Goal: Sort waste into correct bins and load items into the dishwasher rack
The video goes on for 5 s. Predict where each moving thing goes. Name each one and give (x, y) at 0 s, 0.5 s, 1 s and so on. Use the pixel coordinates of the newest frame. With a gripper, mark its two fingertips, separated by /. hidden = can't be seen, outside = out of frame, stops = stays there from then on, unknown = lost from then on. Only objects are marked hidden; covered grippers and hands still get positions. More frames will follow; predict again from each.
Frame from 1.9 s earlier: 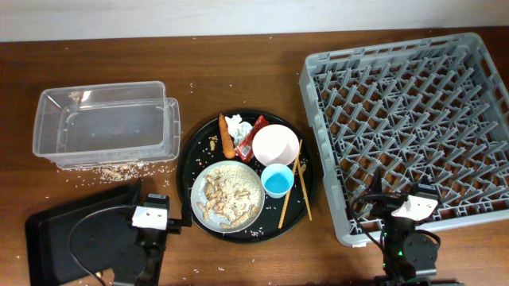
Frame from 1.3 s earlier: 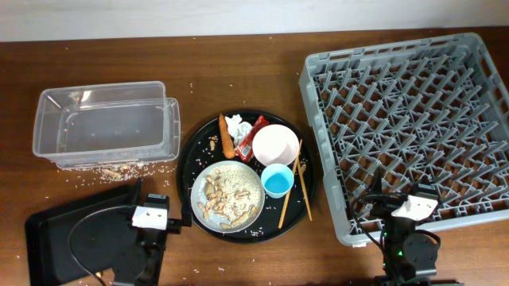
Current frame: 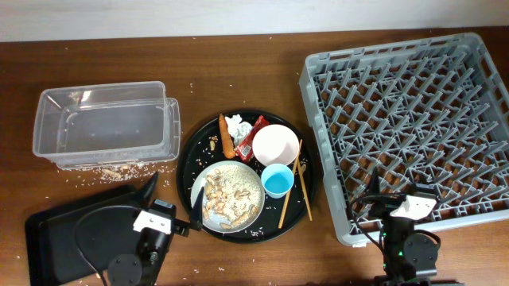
blue cup: (277, 180) (277, 180) (277, 180) (277, 180) (275, 183) (263, 145) (258, 104) (271, 100) (284, 97) (350, 115) (374, 125)
robot's left gripper: (158, 173)/(201, 187) (147, 159)/(195, 175) (178, 114)/(218, 130) (250, 154)/(273, 167) (263, 173)/(269, 177) (250, 136)/(250, 136) (242, 99)/(242, 99) (243, 98)/(243, 98) (238, 98)/(244, 101) (225, 99)/(241, 101) (222, 100)/(241, 103)
robot's right gripper: (374, 168)/(418, 173) (361, 165)/(407, 155) (353, 130)/(397, 125) (333, 133)/(371, 130) (333, 134)/(370, 131) (332, 134)/(369, 131) (290, 122)/(304, 99) (261, 127)/(269, 95) (299, 109)/(312, 97) (382, 118)/(403, 124) (362, 113)/(391, 122)

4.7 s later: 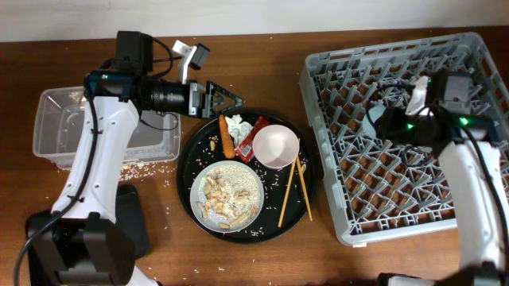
pink bowl: (275, 146) (275, 146) (275, 146) (277, 144) (290, 125) hidden (429, 166) (425, 137) (416, 132) (421, 127) (438, 113)
wooden chopstick: (302, 178) (302, 178) (302, 178) (302, 178) (301, 179) (286, 182) stops
wooden chopstick: (289, 183) (289, 183) (289, 183) (289, 183) (282, 181) (272, 180) stops
robot's left gripper: (225, 99)/(241, 102) (221, 103)/(240, 105) (179, 121)/(214, 120) (102, 136)/(154, 124) (101, 139)/(153, 126) stops
robot's right gripper: (377, 123)/(398, 130) (356, 108)/(386, 116) (289, 140)/(308, 137) (292, 147)/(301, 146) (300, 143)/(300, 143) (401, 79)/(402, 79) (465, 88)/(465, 88) (468, 116)/(496, 131) (441, 126)/(459, 142) (438, 125)/(450, 136) (449, 134)/(449, 134)

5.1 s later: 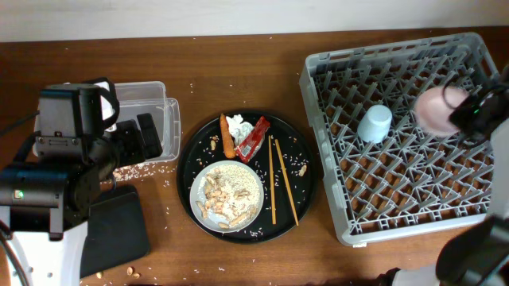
pink bowl: (441, 110) (453, 98) (457, 88) (432, 87) (415, 95) stops
wooden chopstick: (286, 182) (286, 182) (286, 182) (286, 182) (286, 182) (286, 182) (286, 182) (289, 181) (308, 168) (330, 151) (334, 144)
robot's right gripper: (473, 118)/(473, 119) (499, 75)/(499, 75) (473, 85)/(473, 85) (427, 82)/(446, 77) (378, 62)/(419, 55) (289, 150)/(308, 146) (277, 175)/(290, 171) (285, 178)/(286, 178) (336, 106)/(336, 106) (305, 138)/(321, 133) (269, 181)/(285, 172)

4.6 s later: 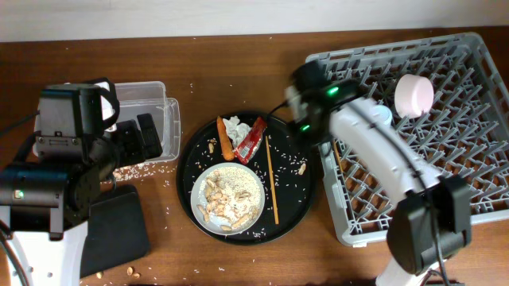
wooden chopstick: (335, 148) (334, 143) (333, 138) (332, 133) stops
wooden chopstick: (272, 180) (277, 178) (282, 176) (287, 174) (344, 126) (336, 143) stops
grey plate with food scraps: (227, 199) (230, 202) (233, 204) (236, 207) stops
robot's left gripper: (100, 140)/(152, 128) (100, 140)/(152, 128) (100, 140)/(152, 128) (100, 140)/(152, 128) (100, 140)/(152, 128) (100, 140)/(152, 128) (100, 140)/(152, 128) (100, 140)/(152, 128) (100, 140)/(152, 128) (107, 136)/(157, 122) (209, 121)/(235, 121)
robot's right gripper: (286, 148)/(302, 141) (268, 188)/(282, 179) (269, 177)/(278, 172) (282, 165)/(282, 165) (338, 117)/(342, 116) (292, 122)/(335, 102) (369, 152)/(425, 139) (358, 173)/(401, 169) (350, 176)/(390, 170) stops

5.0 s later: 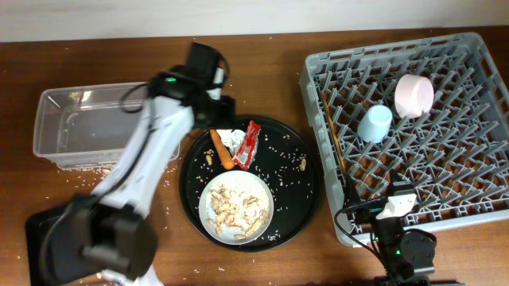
red wrapper: (247, 145) (247, 146) (224, 135) (197, 123) (178, 125) (159, 126) (143, 127) stops
crumpled white tissue: (231, 139) hidden hidden (233, 141) (233, 141) (233, 141) (233, 141) hidden (143, 139) (143, 139) hidden
carrot: (221, 149) (221, 149) (221, 149) (221, 149) (221, 149) (221, 149) (221, 149) (221, 149) (221, 149) (222, 149) (198, 131)
robot's left gripper: (209, 121)/(235, 121) (239, 146)/(249, 148) (241, 143)/(241, 143) (165, 113)/(165, 113) (171, 106)/(190, 102) (227, 138)/(249, 143) (236, 144)/(236, 144) (144, 108)/(156, 105) (204, 128)/(228, 126) (220, 155)/(235, 152) (208, 145)/(214, 143)

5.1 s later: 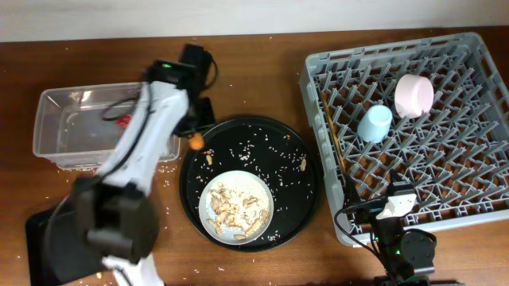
carrot: (192, 127) (134, 185) (117, 216) (118, 236) stops
grey plate with food scraps: (236, 207) (236, 207) (236, 207) (236, 207) (236, 207) (236, 207) (234, 206) (228, 183) (188, 167) (138, 184) (126, 196)
robot's left gripper: (192, 134)/(200, 132) (136, 195)/(143, 191) (119, 239)/(137, 213) (186, 160)/(215, 151) (257, 204)/(269, 209) (264, 222)/(273, 229) (262, 227)/(262, 227) (257, 202)/(257, 202) (226, 170)/(226, 170) (166, 173)/(166, 173) (163, 182)/(163, 182)

